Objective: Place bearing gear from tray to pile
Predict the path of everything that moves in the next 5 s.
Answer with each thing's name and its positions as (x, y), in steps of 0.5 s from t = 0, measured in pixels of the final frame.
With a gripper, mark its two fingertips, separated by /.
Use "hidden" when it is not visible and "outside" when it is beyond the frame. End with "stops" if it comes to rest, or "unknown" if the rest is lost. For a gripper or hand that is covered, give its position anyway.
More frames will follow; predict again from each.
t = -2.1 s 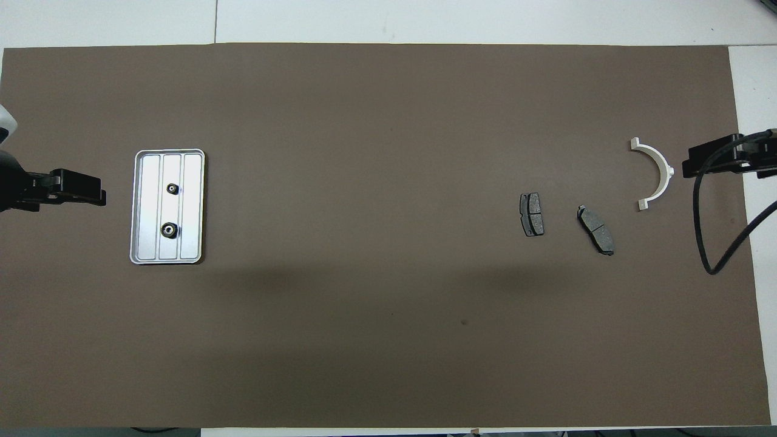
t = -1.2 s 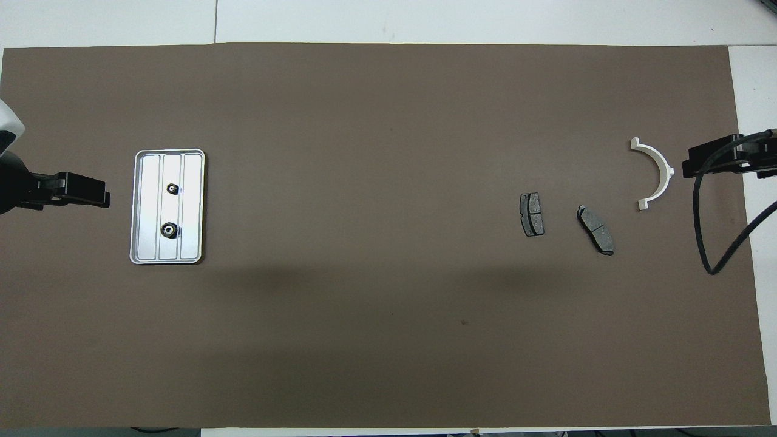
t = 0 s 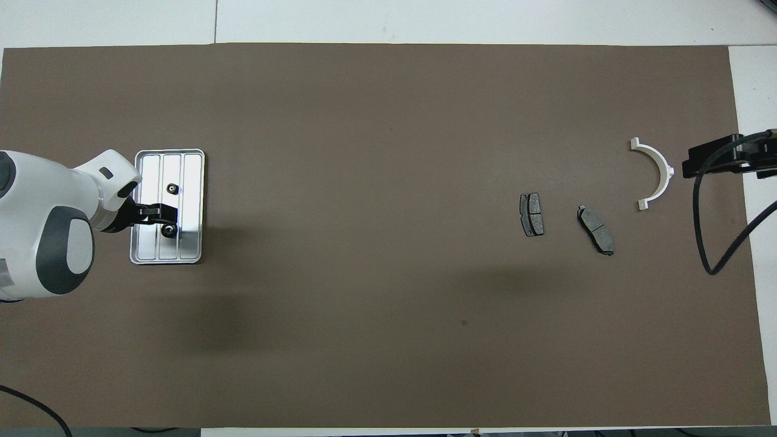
larger black bearing gear: (169, 229) (169, 229) (169, 229) (169, 229) (202, 199) (334, 192) hidden hidden (357, 217) (357, 217) hidden
robot's left gripper: (170, 218)/(129, 220) (179, 222)/(144, 224) (179, 224)/(148, 226) (177, 226)/(157, 227) (198, 198)/(182, 202) (332, 190)/(317, 197) (362, 201)/(347, 208) (363, 211)/(349, 218) (356, 194)/(321, 212) (236, 185)/(189, 198) (181, 187)/(152, 191)
robot's right gripper: (760, 170)/(689, 170) (759, 170)/(689, 170) (759, 171)/(688, 170) (753, 171)/(683, 171) (745, 173)/(676, 174) (738, 173)/(670, 174) (700, 169)/(636, 172) (641, 157)/(581, 158) (614, 149)/(556, 148) (533, 159)/(480, 151) (437, 186)/(390, 175)

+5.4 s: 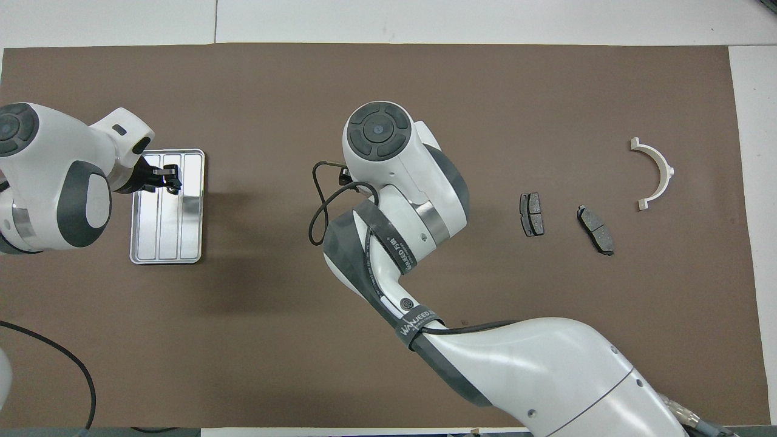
smaller black bearing gear: (172, 188) (172, 188) (172, 188) (172, 188) (172, 188) (172, 188) (172, 188) (172, 188) (172, 188) (178, 186) (227, 172)
robot's left gripper: (177, 182)/(153, 185) (179, 181)/(156, 183) (179, 183)/(156, 186) (180, 184)/(158, 187) (181, 185)/(159, 188) (181, 185)/(159, 188) (181, 185)/(160, 188) (182, 185)/(160, 188) (181, 185)/(163, 187) (178, 184)/(168, 186) (227, 168)/(217, 172)
robot's right gripper: (402, 203)/(359, 192) (387, 212)/(346, 201) (385, 213)/(346, 203) (375, 222)/(339, 212) (376, 220)/(340, 209) (375, 219)/(343, 209) (371, 222)/(342, 214) (363, 221)/(347, 216) (366, 216)/(351, 213) (404, 177)/(389, 174) (480, 136)/(463, 135)

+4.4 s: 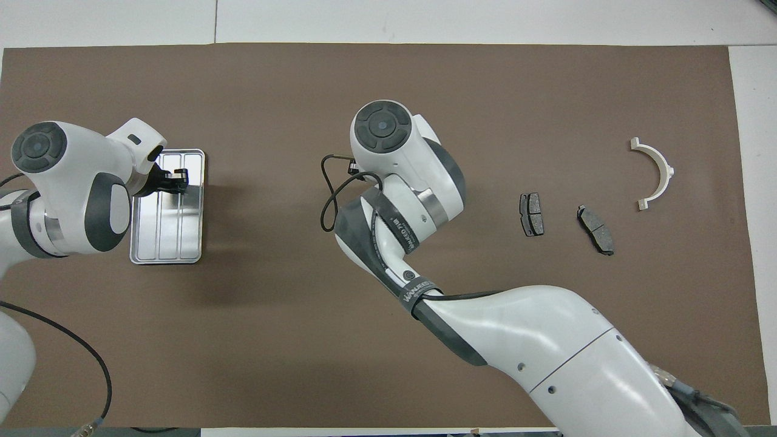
smaller black bearing gear: (172, 188) (209, 171) (337, 176) hidden hidden hidden (375, 191) (375, 191) hidden hidden hidden
robot's left gripper: (178, 185)/(168, 186) (210, 172)/(200, 175) (340, 184)/(330, 189) (377, 184)/(368, 190) (376, 186)/(367, 191) (376, 171)/(341, 191) (216, 145)/(165, 170) (122, 179)/(59, 198) (102, 198)/(39, 215) stops
robot's right gripper: (395, 185)/(380, 182) (468, 141)/(452, 139) (545, 122)/(529, 123) (560, 129)/(545, 130) (555, 126)/(540, 126) (556, 126)/(538, 126) (564, 131)/(521, 131) (473, 160)/(431, 148) (418, 186)/(378, 171) (398, 194)/(363, 182) (397, 194)/(365, 183)

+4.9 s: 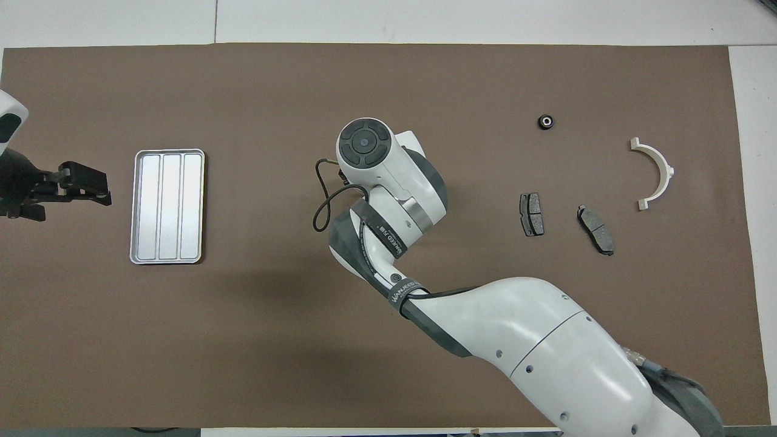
robot's right gripper: (397, 194)/(365, 183) (389, 190)/(372, 184) (383, 190)/(373, 187) (390, 183)/(381, 180) (488, 128)/(477, 126) (572, 125)/(561, 125) (591, 131)/(580, 131) (592, 131)/(582, 131) (591, 133)/(581, 133) (611, 124)/(576, 126) (699, 108)/(637, 109)

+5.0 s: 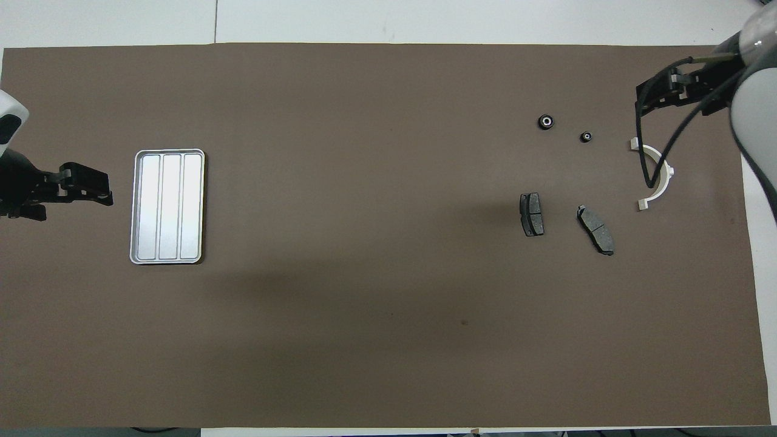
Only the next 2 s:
robot's right gripper: (700, 108)/(638, 109) (741, 117)/(666, 122) (763, 133)/(686, 136) (763, 163)/(687, 165) (762, 172)/(689, 174)

